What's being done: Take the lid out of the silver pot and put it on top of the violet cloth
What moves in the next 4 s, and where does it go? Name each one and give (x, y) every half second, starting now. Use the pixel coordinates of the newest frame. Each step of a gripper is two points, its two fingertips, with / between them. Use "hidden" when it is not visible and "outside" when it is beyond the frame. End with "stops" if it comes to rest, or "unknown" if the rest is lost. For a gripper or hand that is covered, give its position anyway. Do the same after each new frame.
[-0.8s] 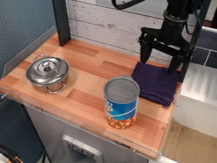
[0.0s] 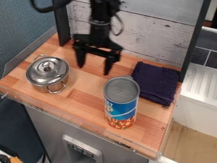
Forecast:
silver pot lid: (47, 70) (47, 70) (47, 70) (47, 72) (46, 74) (70, 69) (110, 59) (136, 65) (149, 76)
black robot gripper: (81, 67)/(106, 75) (50, 66)/(74, 73) (32, 65)/(54, 71) (38, 70)/(56, 75) (40, 71)/(50, 73) (65, 66)/(73, 67) (105, 56)/(114, 57) (131, 61)/(141, 63) (144, 72)/(153, 75)

